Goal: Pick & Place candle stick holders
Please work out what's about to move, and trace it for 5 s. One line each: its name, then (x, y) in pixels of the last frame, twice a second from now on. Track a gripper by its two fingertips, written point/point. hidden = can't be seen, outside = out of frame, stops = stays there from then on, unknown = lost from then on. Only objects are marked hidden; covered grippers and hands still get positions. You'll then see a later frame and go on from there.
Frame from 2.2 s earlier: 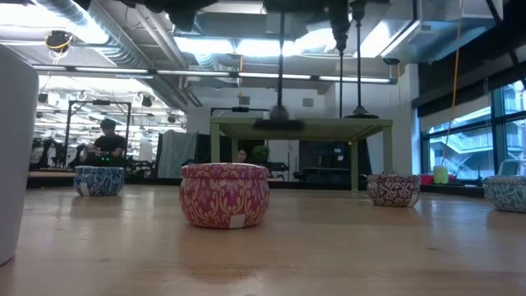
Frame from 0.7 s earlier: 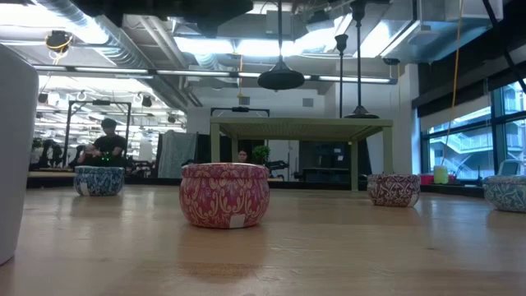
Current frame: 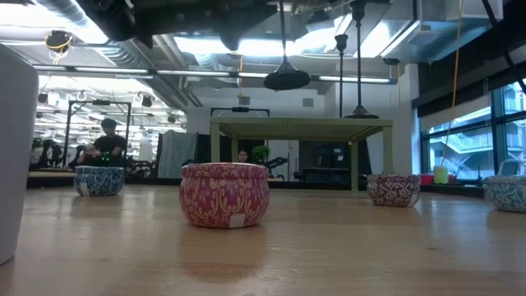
black candlestick holder: (283, 25) (285, 29) (284, 31) (281, 30) (278, 30) (295, 48) (301, 75) (302, 81) (304, 81) stops
robot's left gripper: (277, 7)/outside (298, 12)/(298, 3) (298, 12)/(298, 11) (295, 5)/(295, 5) (286, 1)/(286, 1) (306, 32)/(306, 32) (311, 76)/(312, 75) (313, 84)/(313, 83) (312, 86)/(314, 84) (312, 80)/(318, 76) (300, 46)/(305, 39)

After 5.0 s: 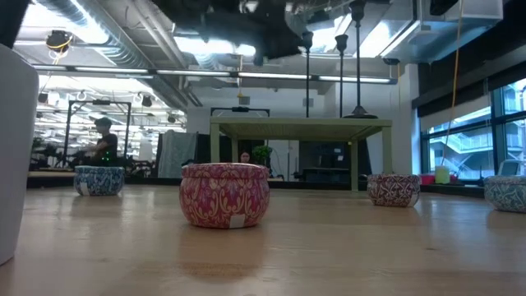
black candlestick holder: hidden hidden hidden hidden hidden hidden hidden hidden hidden (58, 15) (233, 2)
robot's left gripper: (301, 50)/(307, 43) outside outside (34, 13)/outside outside outside outside outside outside outside outside

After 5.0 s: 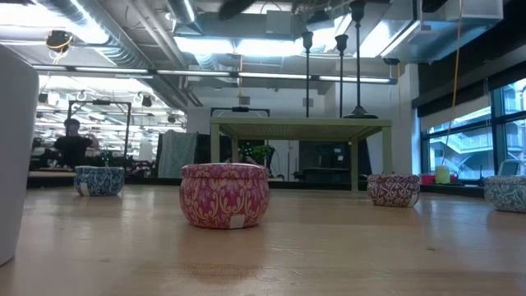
black candlestick holder: (233, 2) (279, 16) (281, 56) (284, 60) (303, 63) (312, 64) stops
robot's left gripper: outside outside (282, 48)/(283, 47) (285, 56)/(286, 55) (285, 57)/(286, 55) (284, 59)/(286, 56) (294, 85)/(296, 83) (300, 113)/(302, 111) (300, 115)/(302, 113) (293, 56)/(294, 52) (250, 9)/(250, 3)

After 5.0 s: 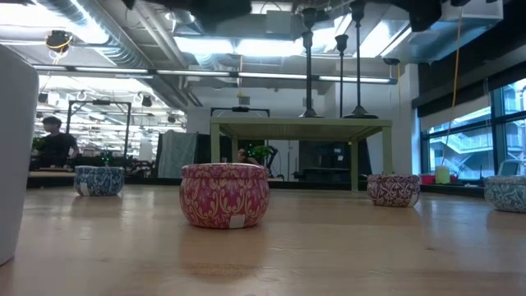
robot's left gripper: (250, 9)/(250, 3) (219, 15)/(217, 9) (199, 62)/(195, 57) (123, 106)/(120, 99) (107, 143)/(108, 135) (97, 171)/(95, 166) (103, 174)/(101, 168) (117, 159)/(112, 153) (113, 160)/(105, 157) (111, 164)/(106, 161) (108, 170)/(102, 168)
robot's right gripper: outside outside/(355, 12) (376, 10)/(360, 30) (378, 32)/(360, 40) (366, 43)/(353, 49) (367, 43)/(353, 49) (368, 45)/(353, 50) (368, 45)/(353, 50) (372, 43)/(355, 49) stops

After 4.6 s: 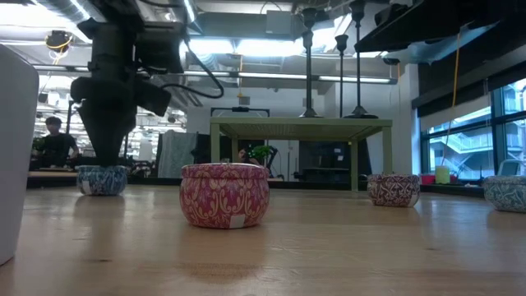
dark blue patterned candle tin: (102, 181) (102, 181) (102, 181) (104, 180) (101, 182) (101, 182) (100, 182) (98, 182) (97, 182) (118, 164) (153, 136)
robot's left gripper: (110, 167)/(104, 165) (108, 170)/(102, 168) (114, 167)/(109, 165) (112, 167)/(106, 162) (112, 168)/(107, 162) (108, 167)/(103, 162) (105, 167)/(98, 162) (110, 168)/(105, 164) (96, 184)/(88, 183) (107, 177)/(104, 170) (152, 118)/(153, 108)

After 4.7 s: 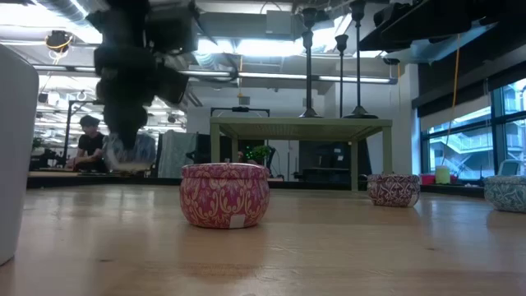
dark blue patterned candle tin: (130, 152) (168, 125) (206, 98) (236, 92) (249, 110) (256, 116) (258, 114) (261, 112) (261, 115) (260, 119) (260, 119)
robot's left gripper: (127, 159)/(127, 147) (175, 100)/(179, 92) (208, 96)/(223, 89) (232, 99)/(248, 91) (243, 119)/(262, 110) (247, 123)/(266, 112) (252, 120)/(270, 109) (256, 117)/(273, 106) (258, 123)/(276, 112) stops

